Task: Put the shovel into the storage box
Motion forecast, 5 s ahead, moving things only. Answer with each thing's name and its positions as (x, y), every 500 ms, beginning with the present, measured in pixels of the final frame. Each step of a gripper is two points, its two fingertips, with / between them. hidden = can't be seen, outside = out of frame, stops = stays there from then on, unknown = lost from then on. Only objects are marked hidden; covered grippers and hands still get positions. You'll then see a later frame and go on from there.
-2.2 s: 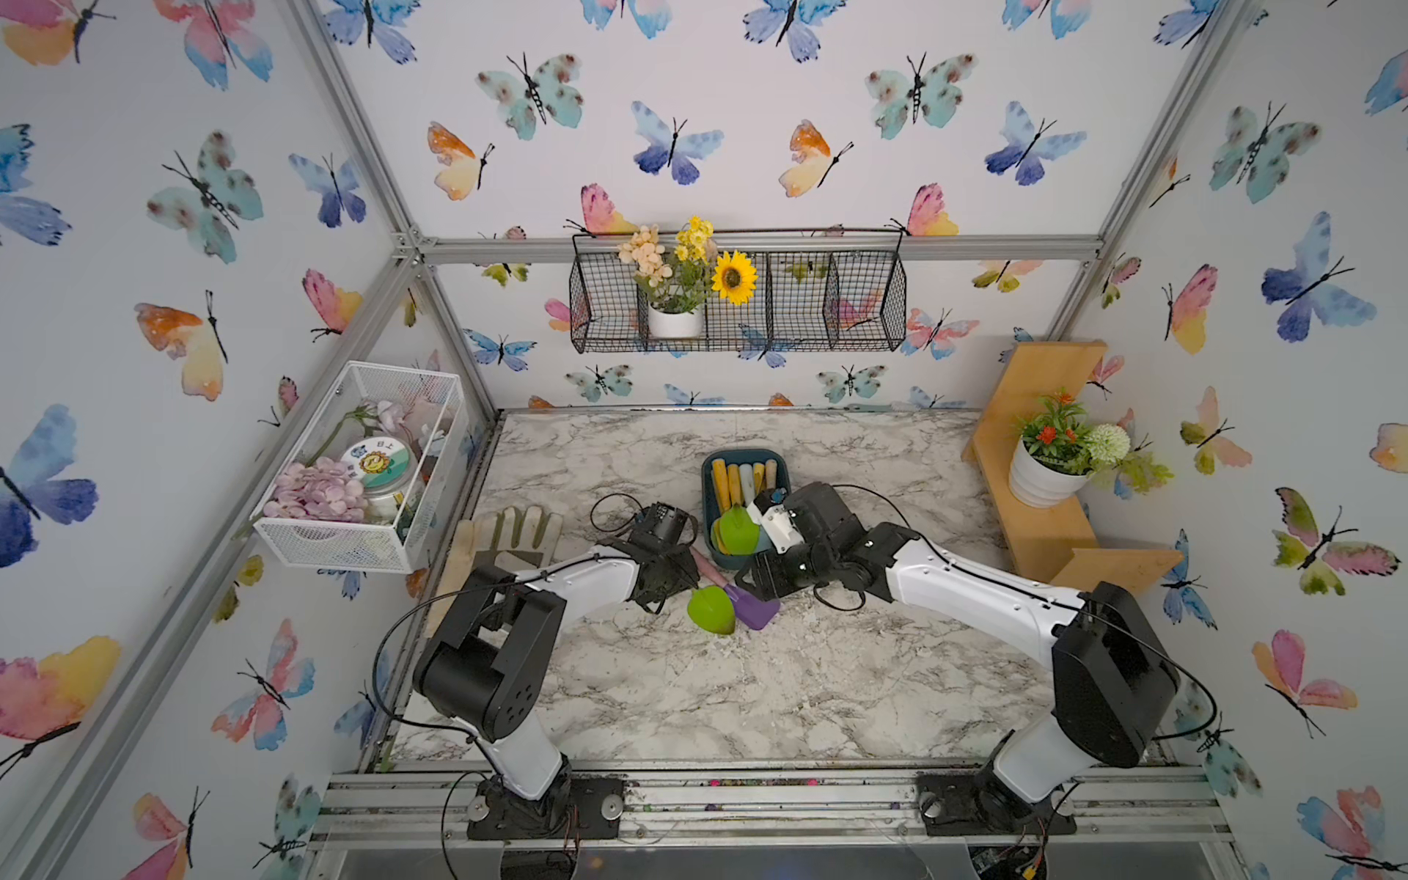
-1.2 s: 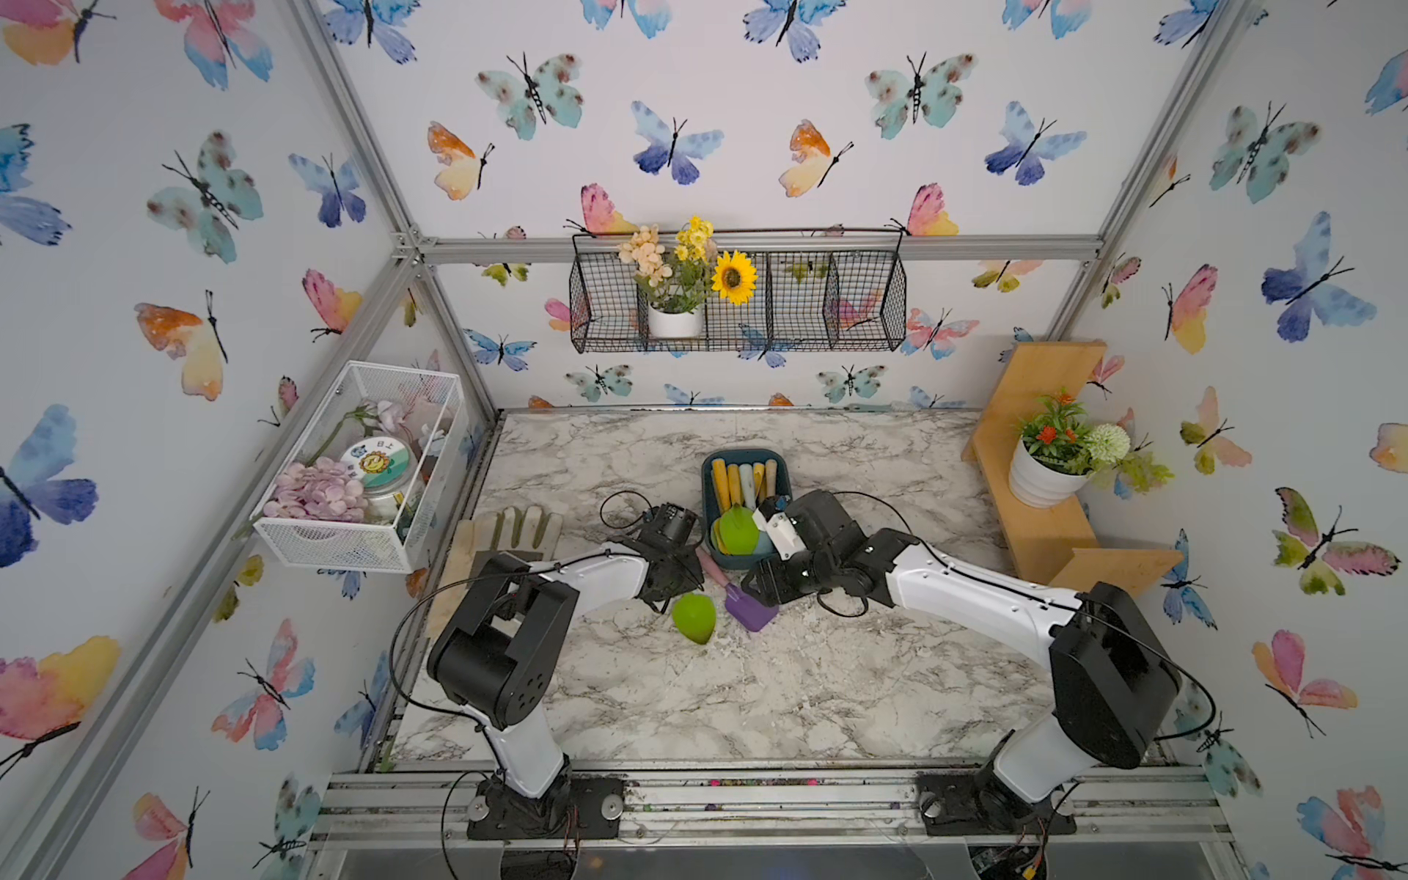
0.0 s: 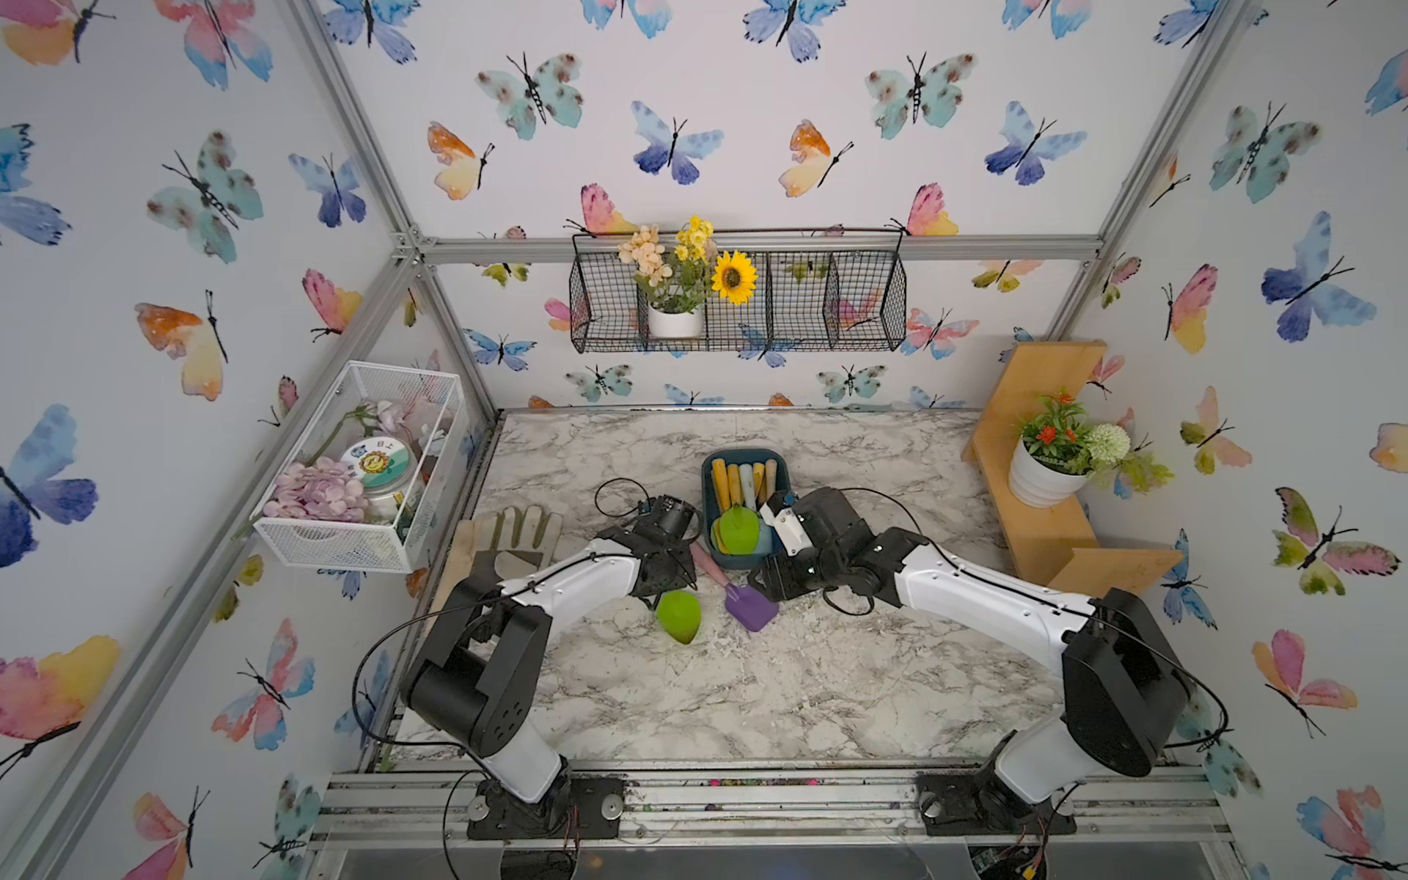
green shovel with yellow handle: (675, 587) (711, 549) (743, 516) (762, 502) (770, 498) stops
left gripper: (669, 585)/(682, 583) (705, 545)/(718, 543) (737, 512)/(750, 511) (756, 497)/(769, 497) (763, 494)/(777, 494) (759, 500)/(781, 500) (749, 506)/(775, 506) (722, 532)/(745, 522) (686, 565)/(704, 545) (665, 582)/(677, 560) (661, 590)/(672, 568)
right gripper: (755, 592)/(750, 572) (790, 570)/(785, 550) (811, 564)/(804, 544) (814, 572)/(807, 552) (816, 576)/(810, 557) (816, 576)/(808, 557) (816, 576)/(807, 557) (801, 574)/(794, 554) (773, 576)/(768, 557) (752, 583)/(745, 565) (742, 588)/(738, 570)

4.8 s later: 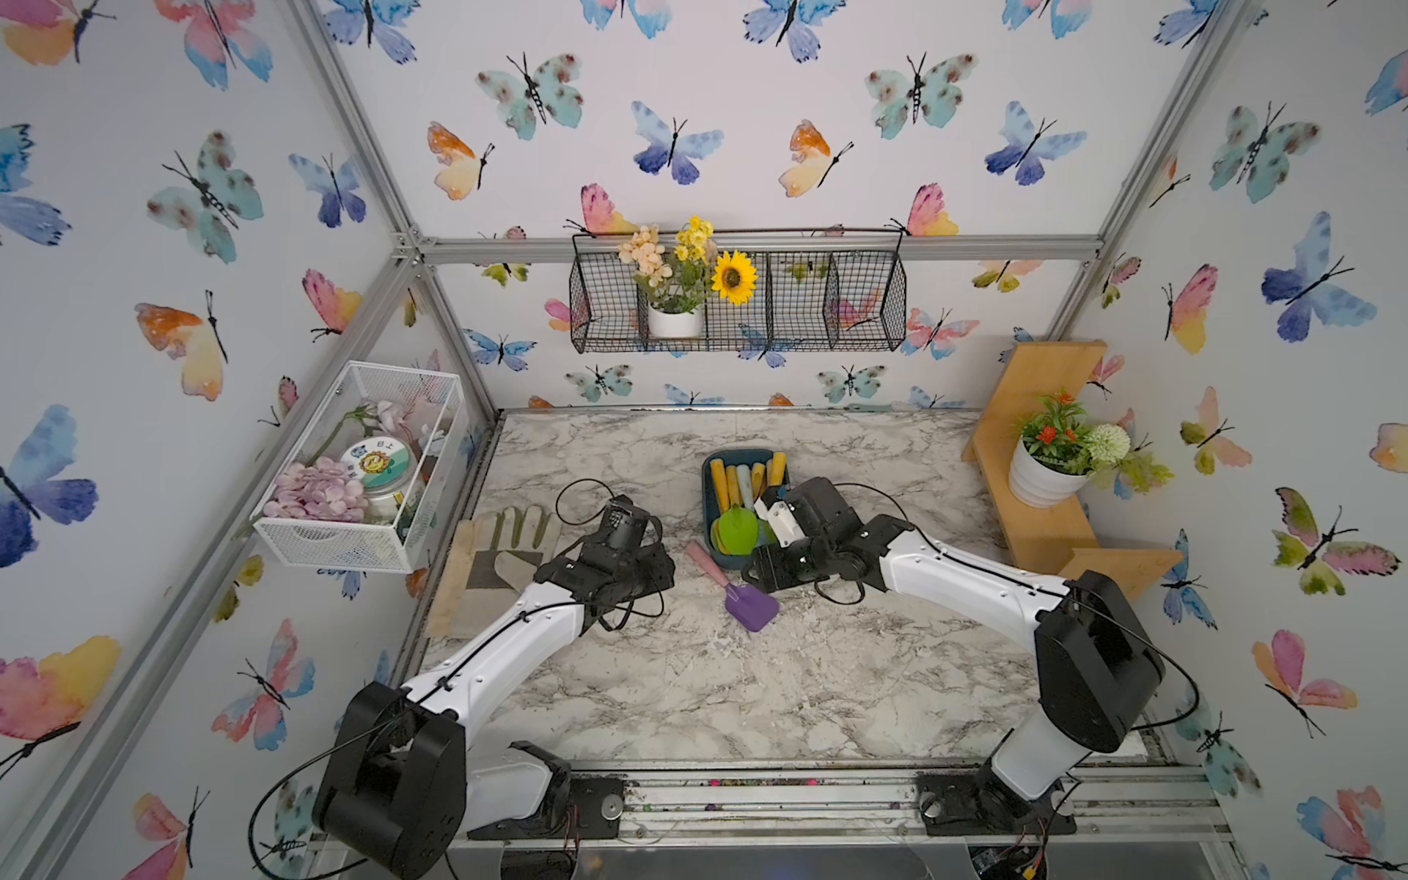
purple shovel with pink handle: (735, 587) (735, 587) (735, 587) (731, 592) (726, 597) (722, 603) (725, 603) (726, 604) (724, 597) (718, 553) (733, 509)
right gripper: (748, 585)/(741, 568) (734, 592)/(732, 573) (720, 599)/(723, 578) (715, 604)/(720, 582) (712, 608)/(717, 586) (708, 612)/(715, 590) (706, 605)/(714, 583) (703, 598)/(714, 582) (704, 586)/(716, 577) (701, 544)/(715, 536) (720, 501)/(734, 495)

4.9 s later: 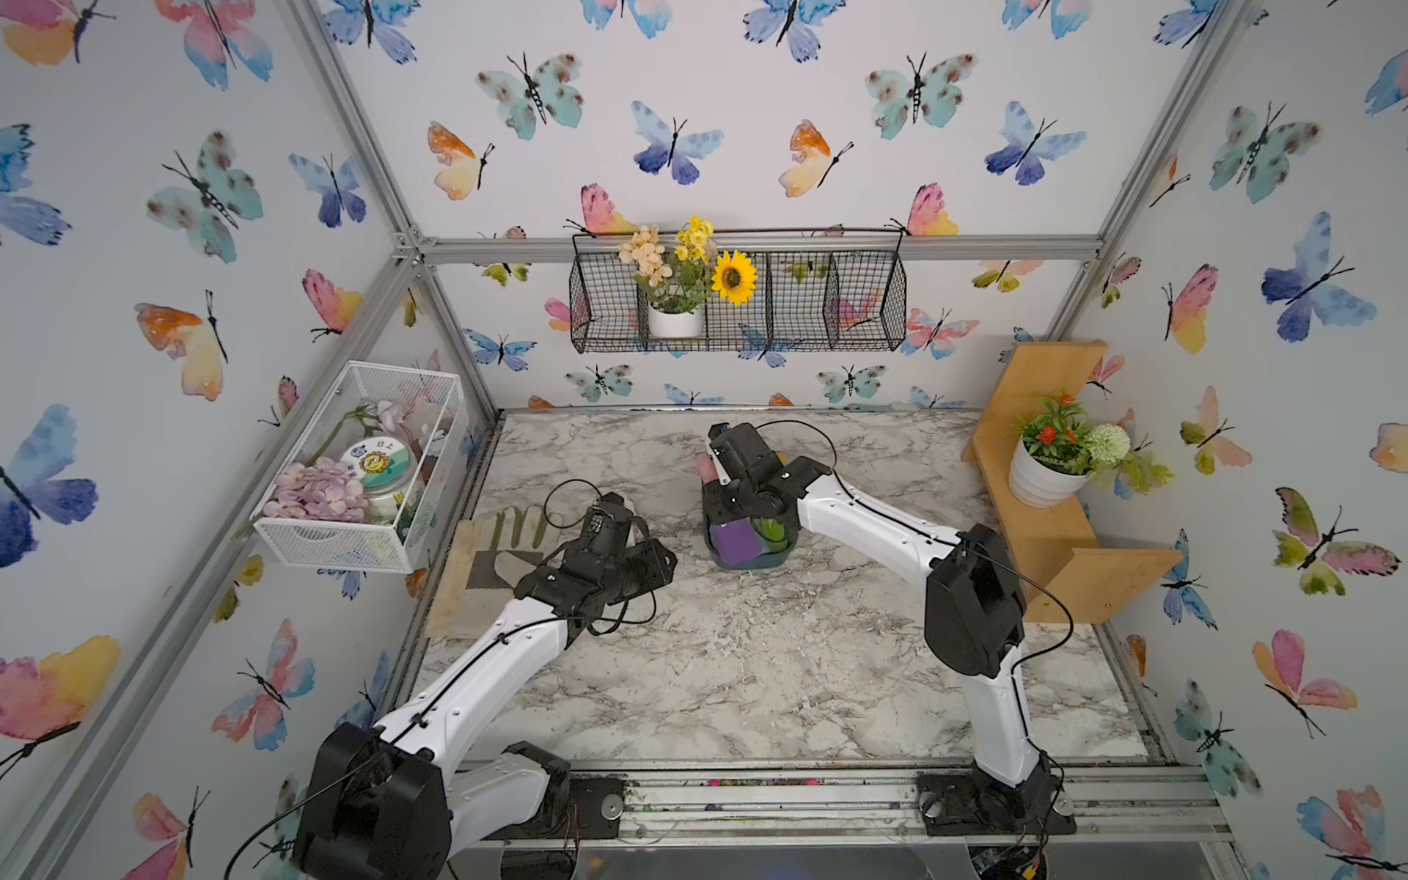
left gripper: (667, 579)/(675, 557) (667, 579)/(675, 557) (667, 581)/(675, 559) (666, 581)/(674, 559) (665, 581)/(674, 559) (667, 574)/(674, 550) (671, 562)/(676, 536) (664, 551)/(666, 521) (586, 557)/(613, 526) (509, 566)/(589, 543) (506, 567)/(587, 540)
right gripper: (717, 504)/(730, 497) (733, 488)/(746, 484) (722, 491)/(735, 486) (718, 491)/(733, 484) (714, 491)/(731, 483) (722, 495)/(735, 480) (738, 503)/(743, 477) (782, 518)/(782, 484) (863, 529)/(893, 508) (917, 530)/(997, 540) (925, 538)/(1005, 553)

